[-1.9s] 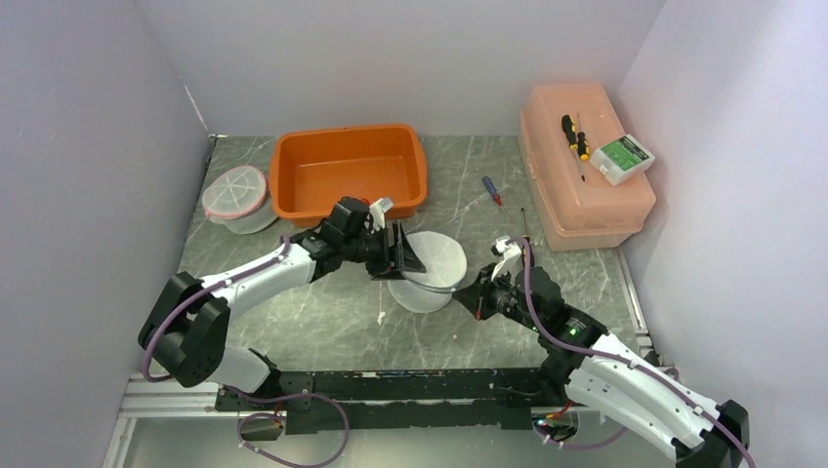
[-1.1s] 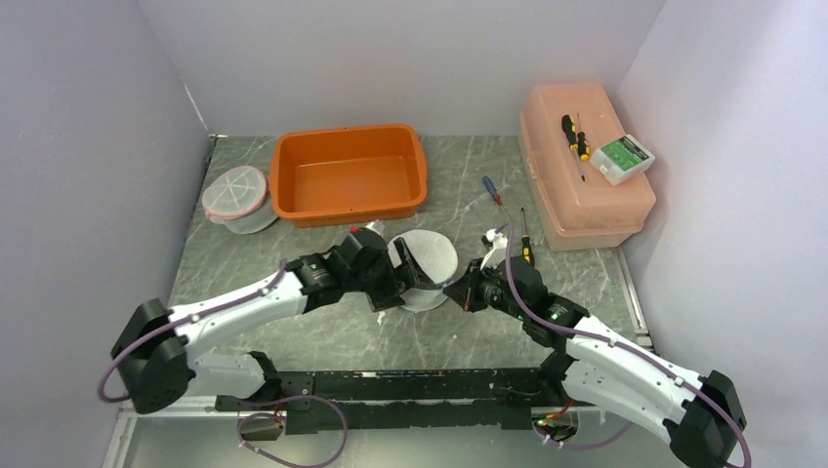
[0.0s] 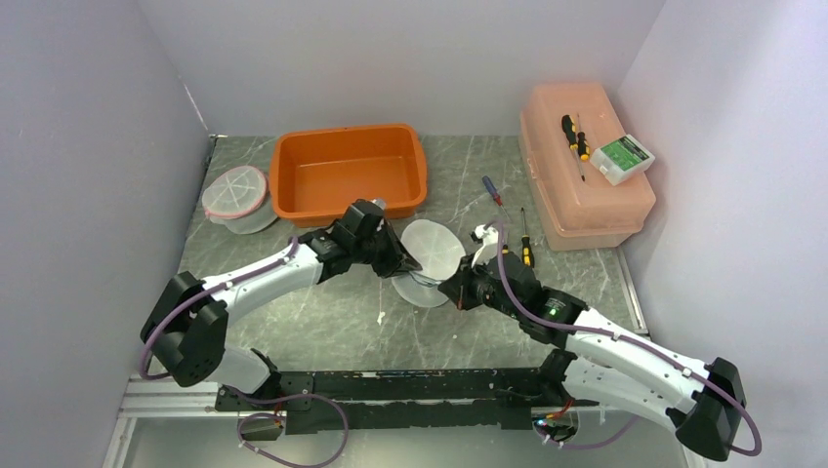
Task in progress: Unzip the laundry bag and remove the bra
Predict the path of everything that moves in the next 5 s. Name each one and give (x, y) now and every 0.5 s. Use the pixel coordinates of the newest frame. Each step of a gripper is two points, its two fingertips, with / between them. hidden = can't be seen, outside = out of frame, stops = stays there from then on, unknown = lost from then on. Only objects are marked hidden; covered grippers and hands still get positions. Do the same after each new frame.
white mesh laundry bag with grey zipper: (428, 264) (426, 266) (423, 269) (421, 270) (420, 271) (422, 272) (416, 283) (387, 312) (390, 315) (399, 313) (399, 313)
robot's left gripper: (419, 267)/(419, 267) (412, 270)/(412, 270) (398, 282)/(420, 271) (375, 248)/(403, 248) (382, 248)/(409, 253) (371, 251)/(398, 256) (340, 237)/(370, 240) (321, 233)/(352, 234) (313, 235)/(346, 235) (332, 269)/(363, 270) (352, 284)/(374, 284)
robot's right gripper: (441, 285)/(441, 285) (455, 288)/(456, 288) (448, 289)/(477, 282) (446, 280)/(475, 274) (442, 284)/(462, 291) (442, 286)/(442, 286) (427, 296)/(427, 295) (401, 305)/(402, 304) (421, 309)/(422, 308) (425, 303)/(440, 292) (428, 299)/(447, 285)

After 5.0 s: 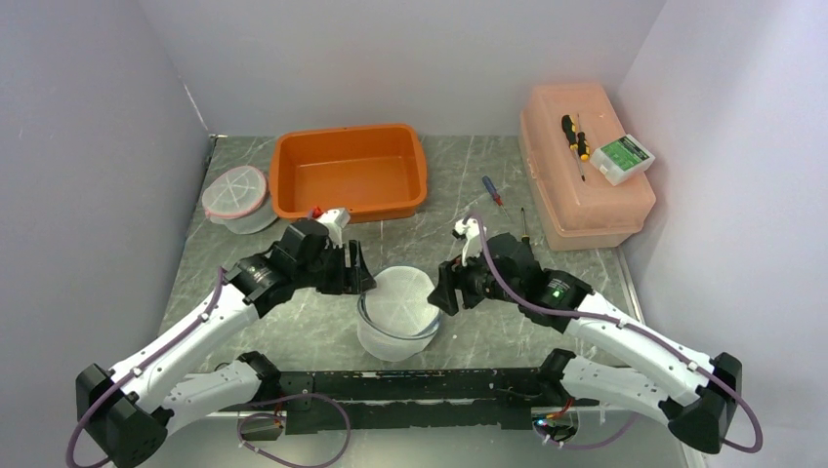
white mesh laundry bag with grey zipper: (399, 313) (398, 313) (398, 315) (405, 318) (406, 317) (406, 315) (409, 299) (412, 281) (414, 267) (413, 266) (410, 273)
white bra with black straps: hidden hidden hidden hidden hidden (401, 309) (399, 296) (396, 280) (394, 268) (395, 270) (388, 279)
robot's left gripper: (352, 283)/(375, 283) (352, 311)/(364, 311) (360, 313)/(360, 313) (379, 302)/(379, 302) (385, 299)/(385, 299) (384, 301)/(384, 301) (380, 280)/(380, 280) (377, 266)/(377, 266) (365, 277)/(365, 277) (369, 277)/(369, 277) (363, 284)/(364, 284)
robot's right gripper: (429, 298)/(448, 284) (407, 302)/(427, 288) (382, 301)/(403, 289) (379, 304)/(400, 293) (388, 301)/(399, 297) (397, 294)/(397, 294) (427, 274)/(427, 274) (449, 258)/(449, 258) (473, 262)/(486, 261) (438, 248)/(456, 241) (401, 289)/(409, 283)

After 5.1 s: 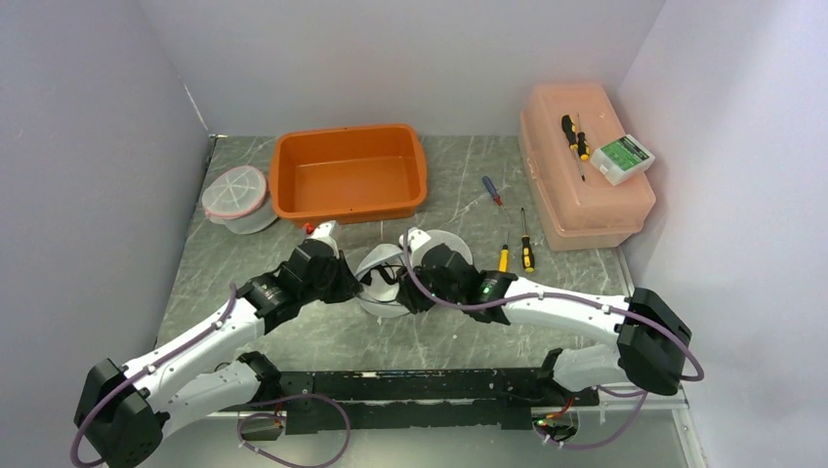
white mesh laundry bag with grey zipper: (409, 274) (405, 278) (402, 277) (414, 281) (429, 286) (438, 287) stops
white bra with black straps: (387, 281) (382, 283) (379, 285) (387, 288) (399, 289) (408, 288) stops
robot's left gripper: (360, 286)/(361, 286) (352, 292)/(352, 292) (350, 301)/(350, 301) (356, 296)/(357, 296) (378, 285)/(378, 285) (373, 286)/(393, 288) (374, 290)/(385, 288) (381, 291)/(381, 291) (381, 297)/(381, 297) (374, 303)/(374, 303) (378, 307)/(378, 307)
robot's right gripper: (397, 298)/(406, 291) (402, 316)/(416, 303) (379, 294)/(391, 282) (394, 327)/(403, 316) (401, 326)/(414, 312) (407, 292)/(420, 282) (408, 299)/(419, 290) (400, 305)/(418, 290) (393, 309)/(412, 293) (392, 295)/(413, 280) (394, 309)/(415, 291)

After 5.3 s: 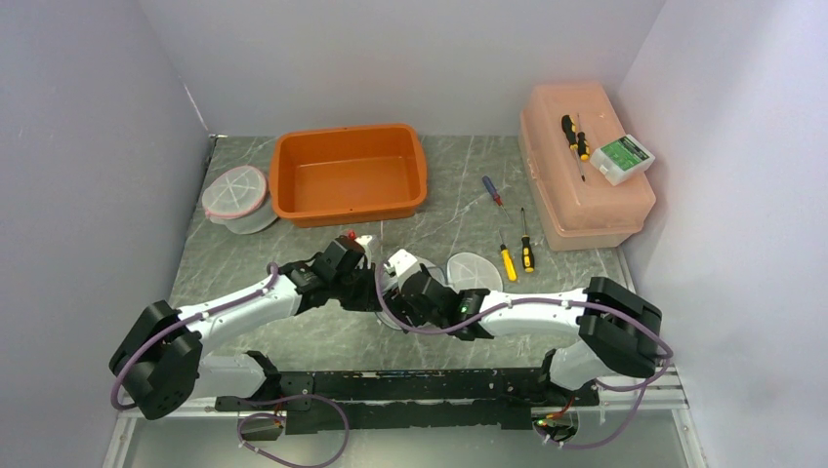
white mesh laundry bag with grey zipper: (437, 288) (439, 288) (444, 290) (451, 296) (454, 296) (454, 298) (454, 299) (452, 308) (454, 309) (454, 307) (452, 294)
white bra with black straps: (409, 292) hidden (417, 293) (428, 298) (427, 297) (427, 298) (429, 299) (435, 305) (437, 299) (439, 285) (443, 264)
robot's left gripper: (381, 308)/(381, 308) (384, 308)/(384, 308) (385, 307)/(385, 307) (389, 304)/(389, 304) (396, 300)/(396, 300) (397, 300)/(397, 300) (398, 299)/(398, 299) (405, 287)/(405, 287) (411, 269)/(411, 269) (405, 279)/(405, 279) (408, 272)/(408, 272)
robot's right gripper: (396, 312)/(416, 294) (399, 312)/(417, 297) (417, 302)/(417, 302) (432, 298)/(435, 297) (419, 305)/(441, 292) (409, 301)/(432, 287) (420, 295)/(423, 293) (424, 298)/(425, 298) (424, 307)/(425, 306) (430, 289)/(430, 288) (449, 257)/(450, 257)

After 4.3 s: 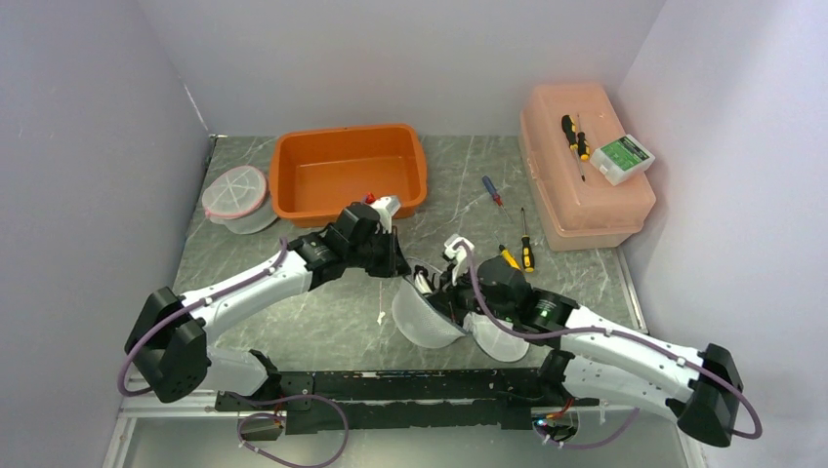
white mesh laundry bag with grey zipper: (454, 312) (453, 298) (453, 291) (437, 297) (427, 297) stops
white bra with black straps: (437, 292) (442, 271) (444, 256) (440, 270) (442, 293) (442, 301) (441, 306) (442, 302) (444, 288) (456, 262) (444, 243)
robot's left gripper: (409, 270)/(409, 270) (405, 280)/(405, 280) (409, 272)/(409, 272) (414, 258)/(414, 258) (406, 272)/(406, 272) (398, 280)/(398, 280) (396, 283)/(396, 283) (397, 283)/(397, 283) (399, 283)/(399, 283) (385, 281)/(404, 280) (369, 243)/(399, 243)
robot's right gripper: (426, 299)/(426, 299) (442, 271)/(443, 270) (446, 255)/(447, 255) (436, 265)/(437, 265) (434, 289)/(435, 289) (420, 299)/(440, 286) (417, 268)/(440, 262) (418, 289)/(438, 284) (435, 273)/(436, 273) (451, 249)/(452, 249) (443, 225)/(444, 225)

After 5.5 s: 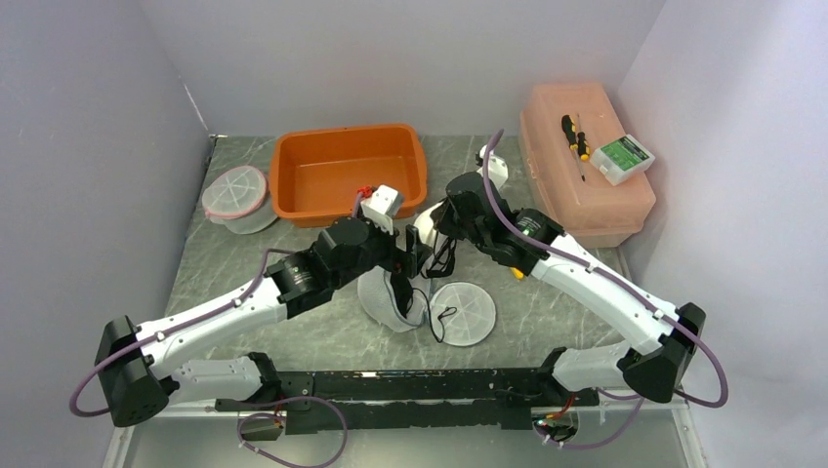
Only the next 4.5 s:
white bra with black straps: (433, 237) (427, 240) (430, 240) (419, 224) (379, 145) (375, 162) (378, 176) (366, 180) stops
robot's left gripper: (400, 232)/(432, 248) (401, 227)/(433, 243) (416, 233)/(419, 235) (405, 217)/(406, 217) (361, 144)/(362, 143) (362, 165)/(362, 165) (362, 182)/(373, 177) (341, 158)/(368, 149) (349, 203)/(378, 196) (381, 273)/(401, 271)
robot's right gripper: (436, 214)/(436, 214) (429, 217)/(430, 218) (418, 214)/(432, 221) (434, 211)/(471, 210) (455, 275)/(485, 268) (455, 276)/(482, 266) (459, 273)/(488, 263) (462, 270)/(492, 261) (440, 276)/(468, 266) (416, 284)/(440, 275)

